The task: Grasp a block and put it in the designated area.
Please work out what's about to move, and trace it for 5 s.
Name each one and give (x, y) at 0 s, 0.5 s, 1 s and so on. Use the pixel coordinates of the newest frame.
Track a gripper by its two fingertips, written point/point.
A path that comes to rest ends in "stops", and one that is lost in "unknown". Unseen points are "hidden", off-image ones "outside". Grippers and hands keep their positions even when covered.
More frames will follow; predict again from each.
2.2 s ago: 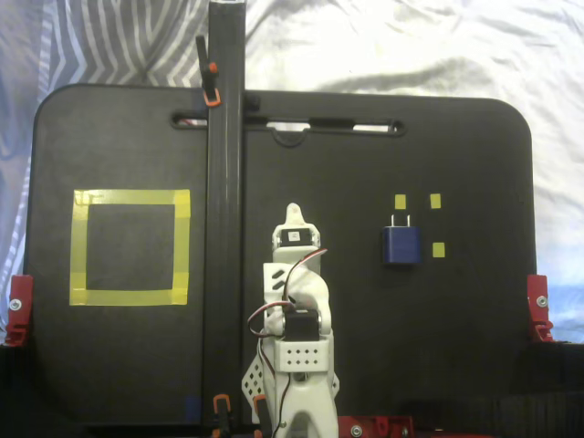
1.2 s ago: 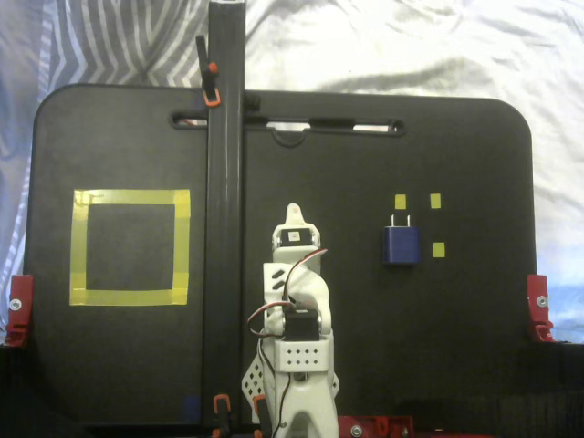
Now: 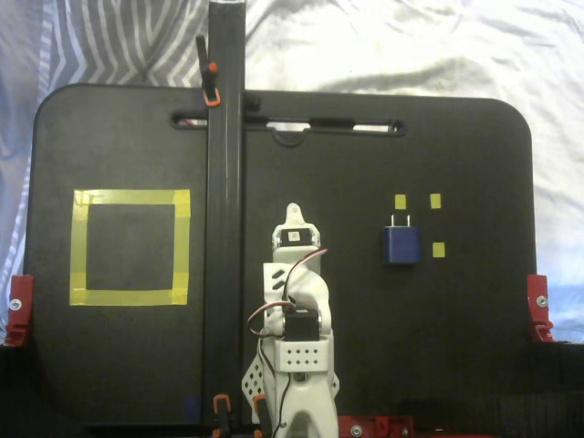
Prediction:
white robot gripper: (293, 205)/(293, 211) (302, 189)/(304, 193) (312, 172)/(315, 176) (323, 168)/(328, 171) (345, 211)/(351, 214) (386, 232)/(394, 235) (405, 237)/(416, 241) (392, 240)/(420, 243) (372, 242)/(422, 245) (370, 242)/(422, 245) (368, 245)/(422, 246)

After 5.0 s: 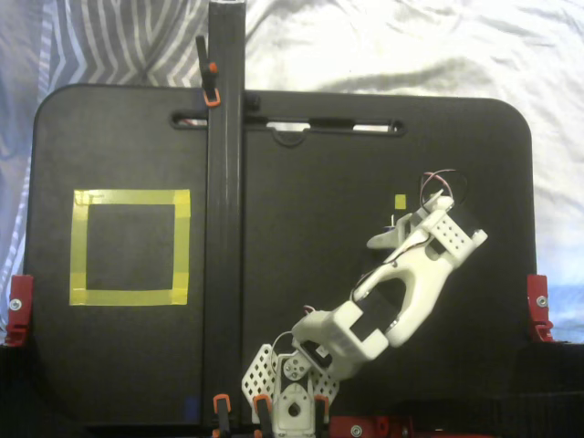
white robot gripper: (368, 245)/(422, 246) (376, 245)/(421, 246) (380, 246)/(420, 247) (377, 248)/(418, 248) (368, 246)/(410, 245) (309, 228)/(351, 225) (251, 210)/(293, 205) (206, 211)/(247, 206) (169, 224)/(210, 221) (133, 238)/(173, 236) (117, 243)/(156, 241)

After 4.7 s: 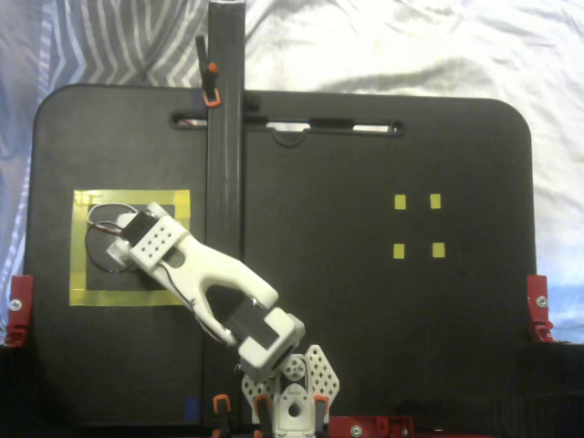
white robot gripper: (119, 244)/(158, 242) (116, 242)/(155, 241) (114, 240)/(153, 240) (99, 238)/(152, 240) (90, 239)/(153, 240) (99, 239)/(151, 239) (108, 219)/(142, 222) (158, 181)/(176, 184) (232, 139)/(239, 142) (279, 129)/(283, 133) (305, 141)/(305, 147)

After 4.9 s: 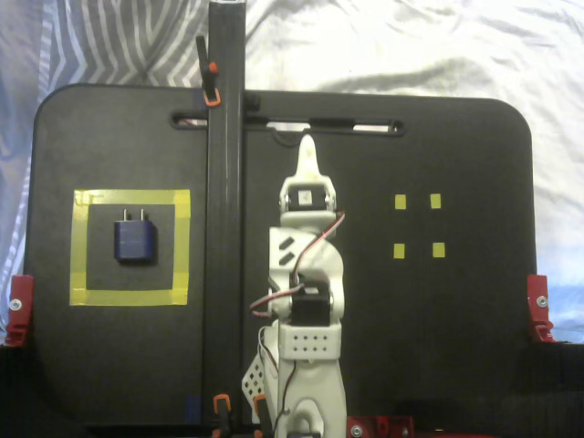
white robot gripper: (308, 136)/(308, 142) (296, 160)/(296, 166) (285, 178)/(285, 184) (281, 200)/(281, 205) (281, 204)/(281, 210) stops

